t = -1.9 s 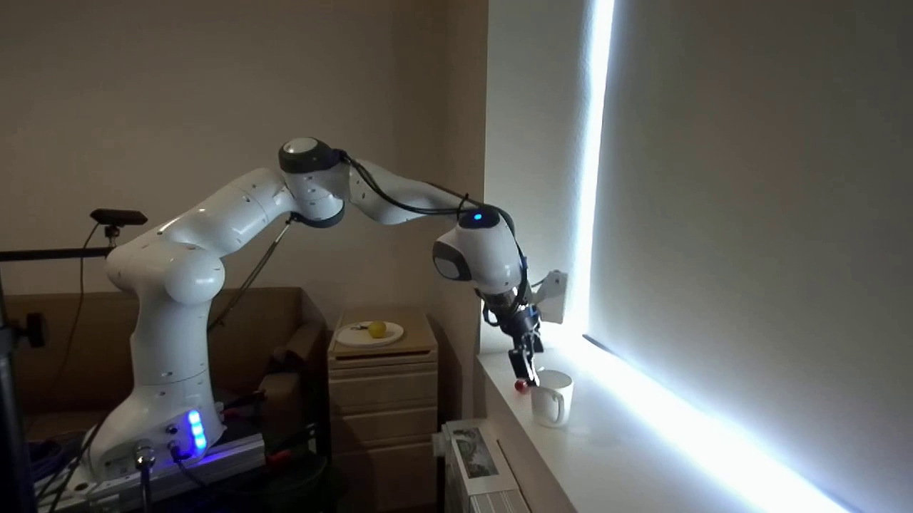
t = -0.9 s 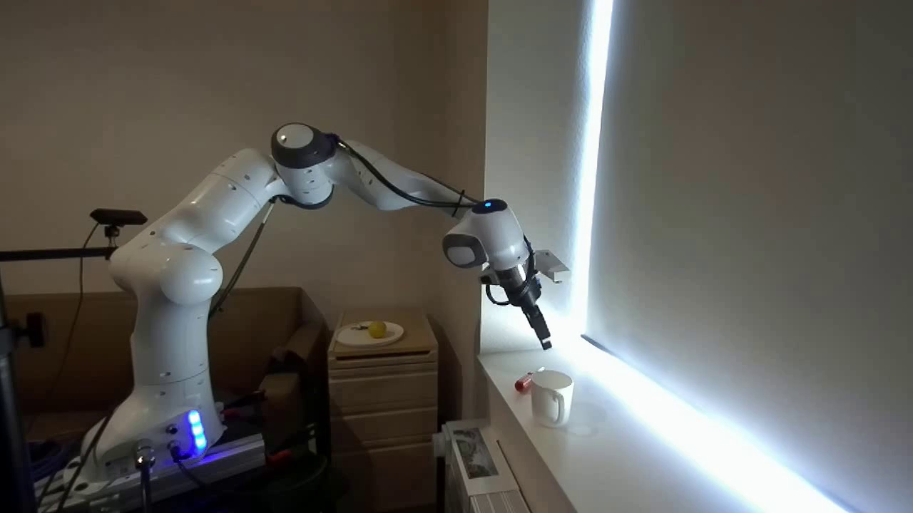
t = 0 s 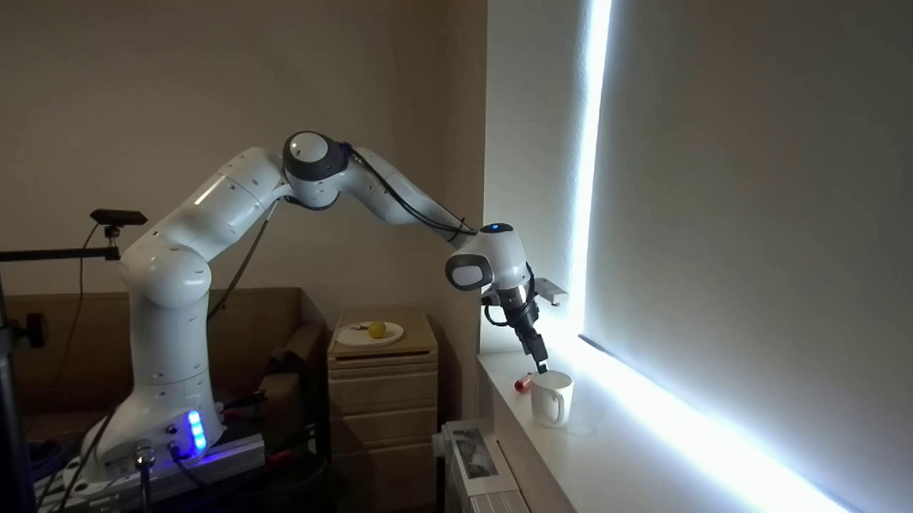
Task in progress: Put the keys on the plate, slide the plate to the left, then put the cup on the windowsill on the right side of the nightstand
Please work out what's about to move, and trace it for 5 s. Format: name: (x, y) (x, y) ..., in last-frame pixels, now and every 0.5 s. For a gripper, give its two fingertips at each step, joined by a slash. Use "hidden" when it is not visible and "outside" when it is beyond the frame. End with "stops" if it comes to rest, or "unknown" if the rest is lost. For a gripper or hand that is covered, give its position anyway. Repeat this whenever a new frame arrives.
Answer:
white mug: (552, 399) (552, 399) (552, 399) (547, 395) (518, 382) (469, 364) (459, 364) (430, 336) (398, 301) (382, 303) (377, 282)
gripper: (530, 355)/(544, 371) (530, 366)/(542, 382) (543, 382)/(549, 391) (548, 387)/(549, 388) (512, 372)/(513, 372) (453, 353)/(455, 354) (442, 354)/(444, 354) (414, 333)/(416, 333) (379, 300)/(381, 299) (363, 302)/(365, 302) (361, 282)/(363, 281)

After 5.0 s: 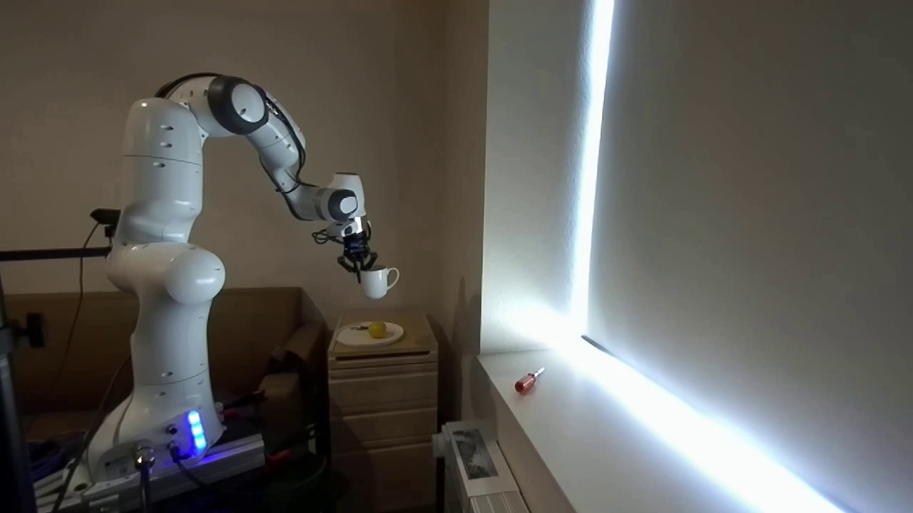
white mug: (377, 282) (382, 286) (401, 284) (401, 291) (399, 309) (405, 308) (411, 315) (417, 317) (415, 319) (414, 326) (414, 330)
gripper: (361, 282)/(363, 281) (364, 288)/(366, 288) (385, 284)/(387, 284) (387, 290)/(388, 290) (387, 306)/(388, 306) (391, 304)/(392, 304) (400, 312)/(401, 312) (407, 313)/(408, 313) (403, 315)/(405, 315) (403, 320)/(404, 320) (403, 327)/(404, 327)

